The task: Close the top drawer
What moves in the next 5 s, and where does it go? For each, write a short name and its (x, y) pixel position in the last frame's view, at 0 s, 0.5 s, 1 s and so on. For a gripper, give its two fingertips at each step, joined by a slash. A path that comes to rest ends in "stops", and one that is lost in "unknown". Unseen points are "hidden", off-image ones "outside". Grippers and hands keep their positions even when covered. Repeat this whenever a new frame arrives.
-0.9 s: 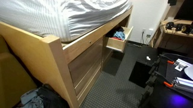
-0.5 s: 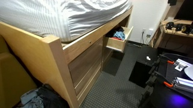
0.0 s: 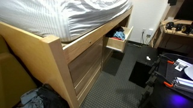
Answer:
gripper: (171, 5)/(170, 3) (171, 5)/(170, 3) (171, 5)/(170, 3) (172, 6)/(168, 5) (187, 13)/(176, 13) (181, 16)/(169, 16) (172, 26)/(161, 25) (171, 26)/(160, 24) (158, 28)/(148, 25) (151, 31)/(142, 29) (149, 35)/(140, 32)

